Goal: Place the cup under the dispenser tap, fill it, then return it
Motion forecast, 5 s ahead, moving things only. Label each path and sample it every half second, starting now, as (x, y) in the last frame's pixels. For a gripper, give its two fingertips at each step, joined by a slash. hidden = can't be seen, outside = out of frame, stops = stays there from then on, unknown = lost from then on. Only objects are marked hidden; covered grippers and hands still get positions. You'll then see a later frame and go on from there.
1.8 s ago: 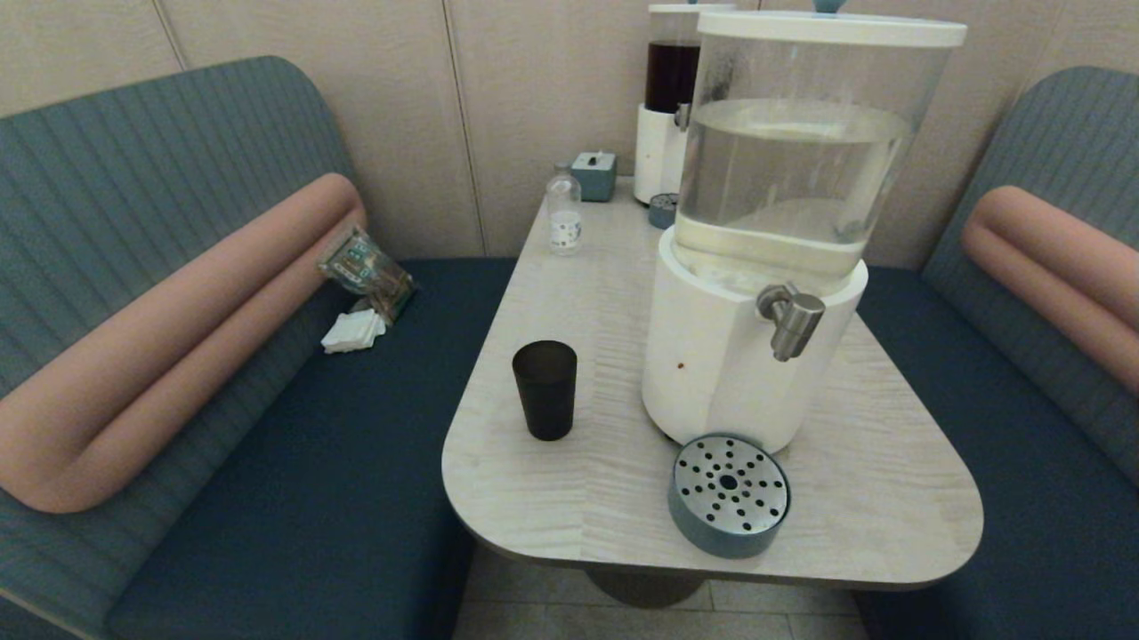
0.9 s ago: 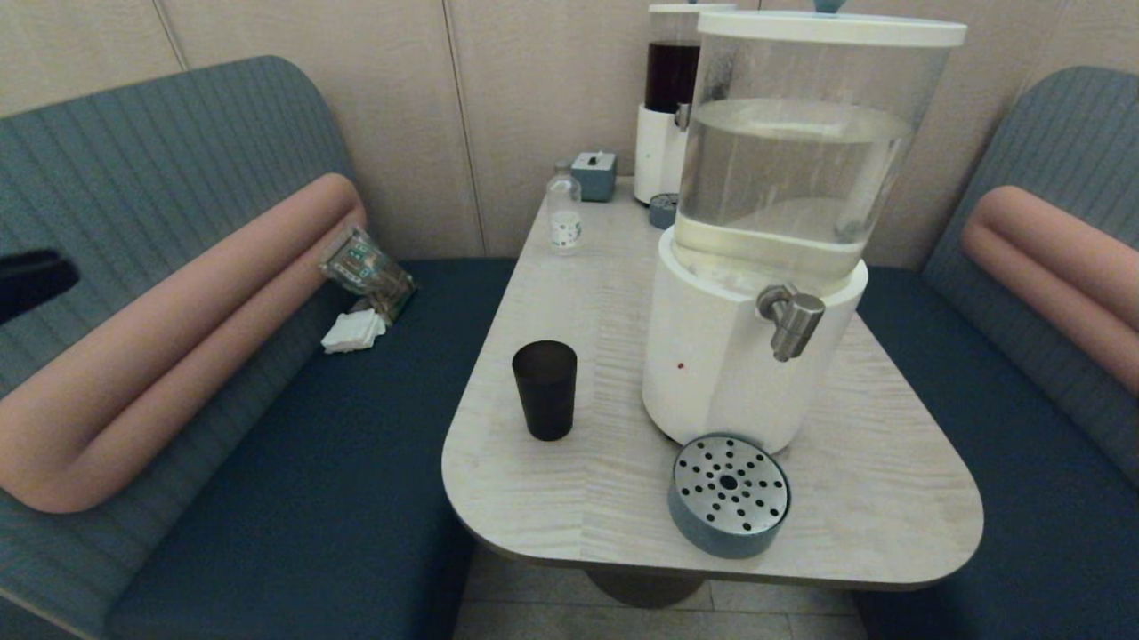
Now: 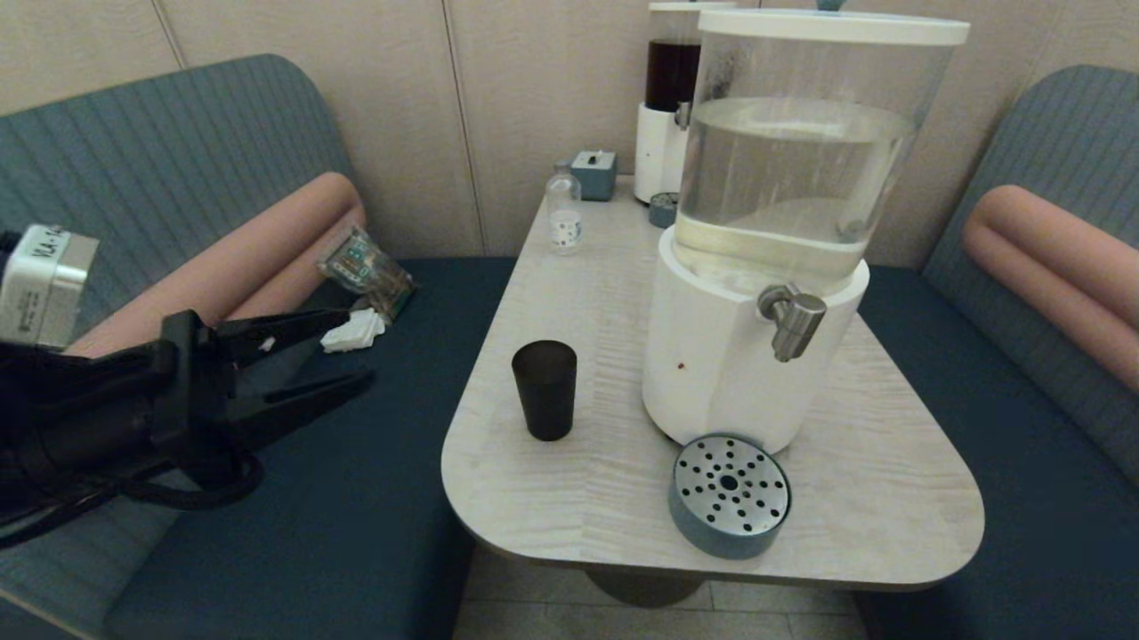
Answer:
dark plastic cup: (546, 388) (546, 388) (546, 388) (546, 388) (546, 388) (551, 385) (555, 381) (552, 372) (589, 373) (631, 376) (677, 394)
robot's left gripper: (338, 309)/(360, 363) (402, 343)/(424, 405) (432, 352)/(453, 407) (472, 370)/(492, 425) (491, 358)/(515, 408) (529, 352)/(557, 401) (541, 342)/(570, 389) (548, 352)/(566, 380) (547, 347)/(566, 378) (627, 348)/(656, 392) (666, 364)/(696, 408)

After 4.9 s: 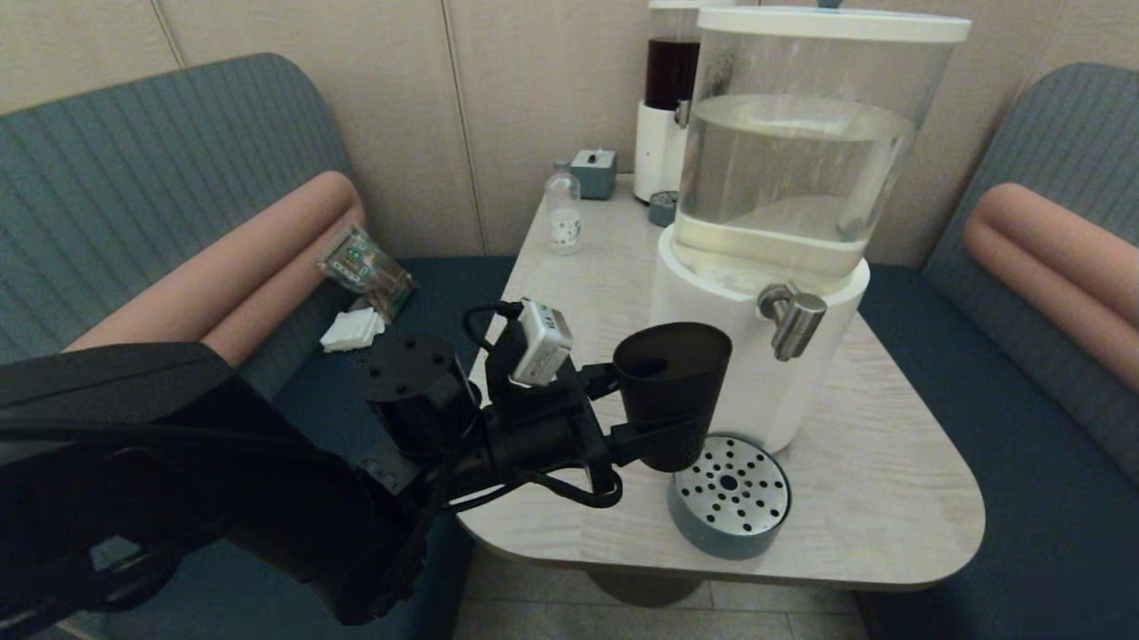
dark plastic cup: (671, 393) (718, 405) (734, 419) (748, 434) (760, 447) stops
robot's left gripper: (662, 362)/(693, 406) (705, 374)/(736, 414) (725, 405)/(755, 444) (740, 423)/(774, 469) (734, 415)/(783, 479) (712, 420)/(767, 494) (667, 426)/(724, 507) (574, 464)/(614, 529) (227, 281)/(229, 281) outside outside

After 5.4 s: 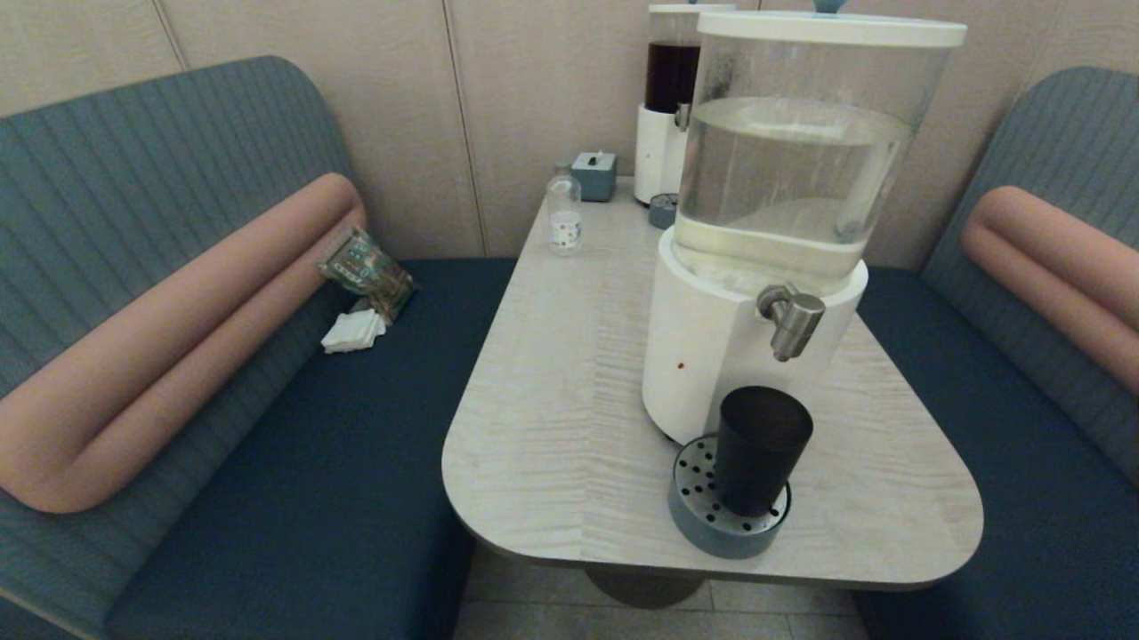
robot's right gripper: outside outside outside outside outside outside outside (1114, 291)/(1116, 292) (950, 288)/(951, 289) (849, 287)/(851, 288) (833, 294)/(835, 295)

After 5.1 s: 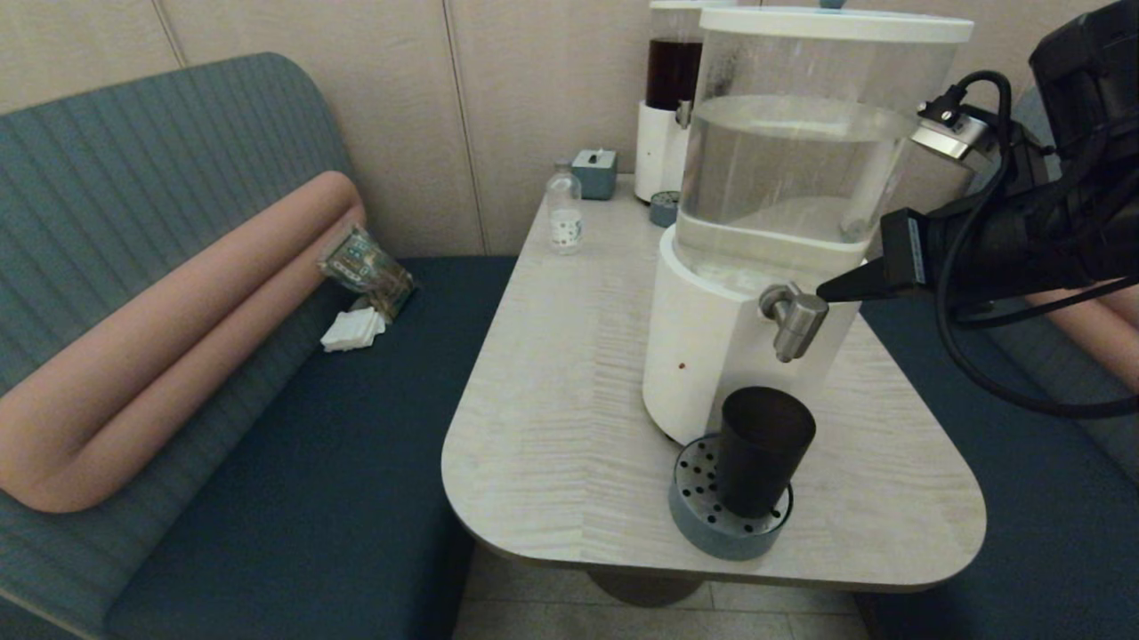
robot's right gripper: (831, 292)/(833, 293) (813, 292)/(815, 292) (798, 289)/(800, 290) (780, 291)/(782, 292) (798, 270)/(799, 271) (848, 245)/(849, 246) (981, 260)/(982, 260) outside outside outside outside

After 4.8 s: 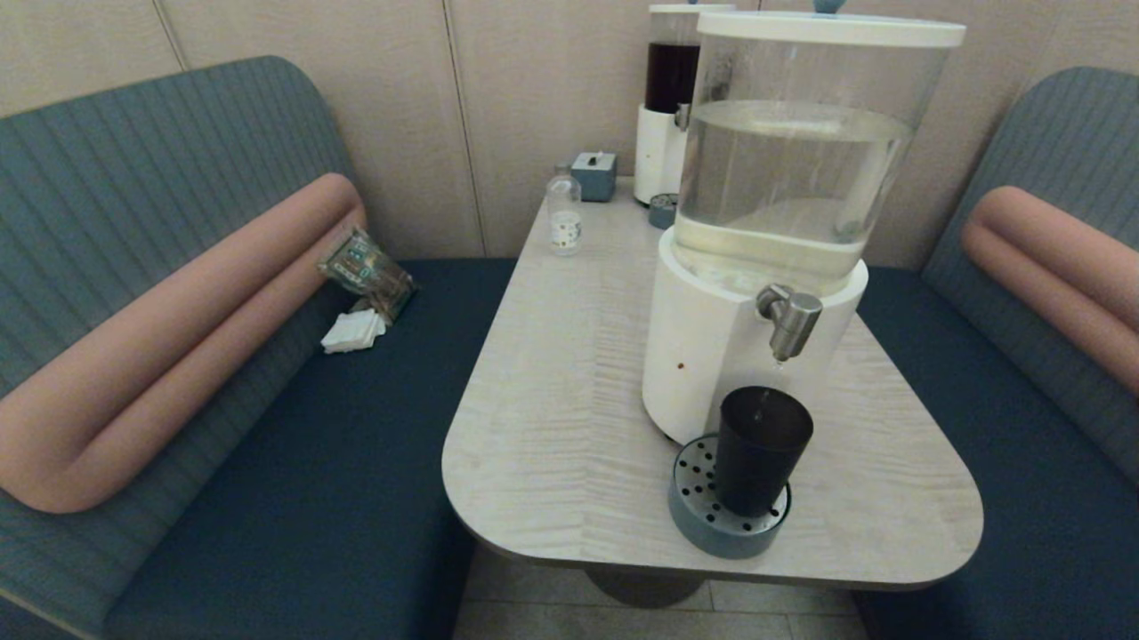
robot's left gripper: outside outside outside outside outside (334, 208)/(334, 206) (502, 248)/(502, 246) (602, 282)/(602, 281) (614, 284)/(614, 282) (614, 269)/(615, 268) (649, 296)/(650, 295)

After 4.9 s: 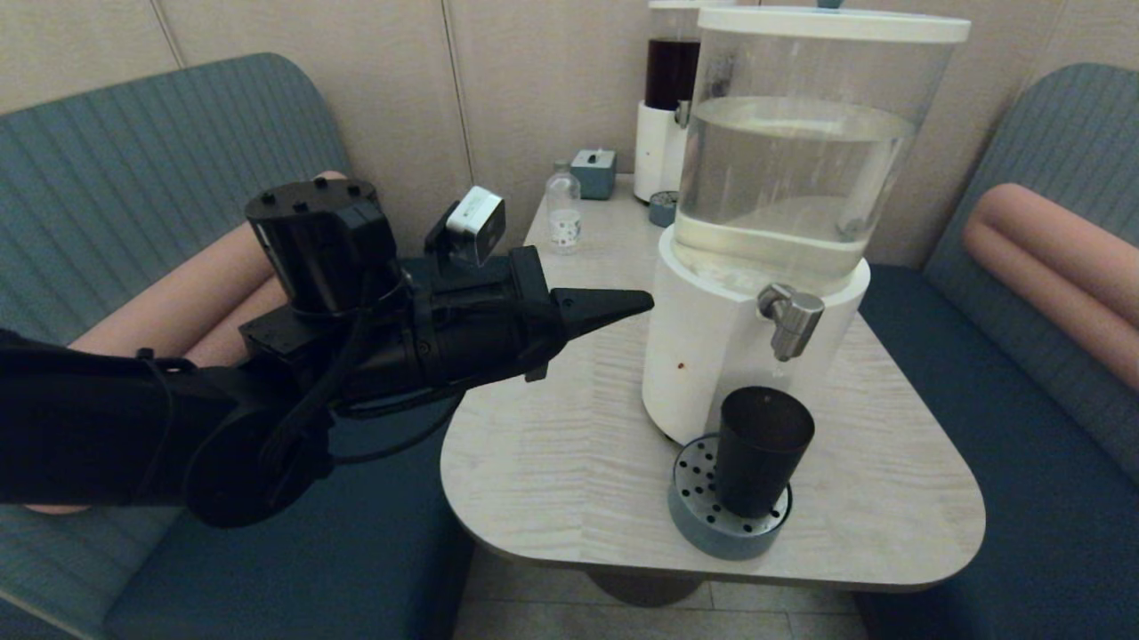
metal dispenser tap: (790, 318) (790, 318) (790, 318) (790, 318) (790, 318) (791, 319) (793, 320) (795, 321) (800, 322) (807, 322) (813, 322)
robot's left gripper: (642, 294)/(643, 293) (692, 294)/(693, 293) (740, 313)/(741, 312) (748, 300)/(749, 299) (755, 290)/(756, 288) (763, 287)/(764, 286) (774, 286)/(775, 285) (786, 290)/(787, 289) (794, 303)/(795, 302) (815, 306)/(816, 305) (810, 281)/(811, 280)

